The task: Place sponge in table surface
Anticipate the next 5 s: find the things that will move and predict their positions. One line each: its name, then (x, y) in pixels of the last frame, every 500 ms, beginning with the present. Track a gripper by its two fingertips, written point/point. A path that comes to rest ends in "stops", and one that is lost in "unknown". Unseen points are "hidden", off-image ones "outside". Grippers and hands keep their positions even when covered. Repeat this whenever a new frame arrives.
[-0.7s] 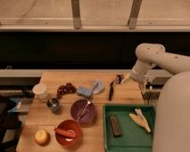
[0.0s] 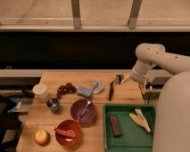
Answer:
robot's right gripper: (124, 85)/(144, 92) (124, 85)/(144, 92) (124, 85)/(144, 92) (124, 85)/(144, 92) (111, 84)/(131, 86) (95, 86)/(114, 83) (96, 87)/(114, 84) (84, 85)/(101, 80) (72, 84)/(86, 75) (72, 86)/(85, 78) (75, 92)/(88, 84)

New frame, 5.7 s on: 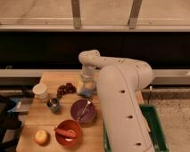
blue sponge: (85, 92) (85, 92) (85, 93) (86, 93) (85, 89) (85, 83) (87, 78) (87, 85) (82, 91) (82, 94) (85, 93)
robot's right gripper: (81, 92)/(94, 85) (78, 93)/(91, 86) (77, 95)/(89, 88) (82, 94)/(87, 91) (85, 91)/(85, 91) (84, 81)/(85, 80) (88, 75)/(89, 74) (88, 81)/(88, 81) (83, 89)/(84, 88) (78, 93)/(87, 90) (77, 92)/(93, 88)

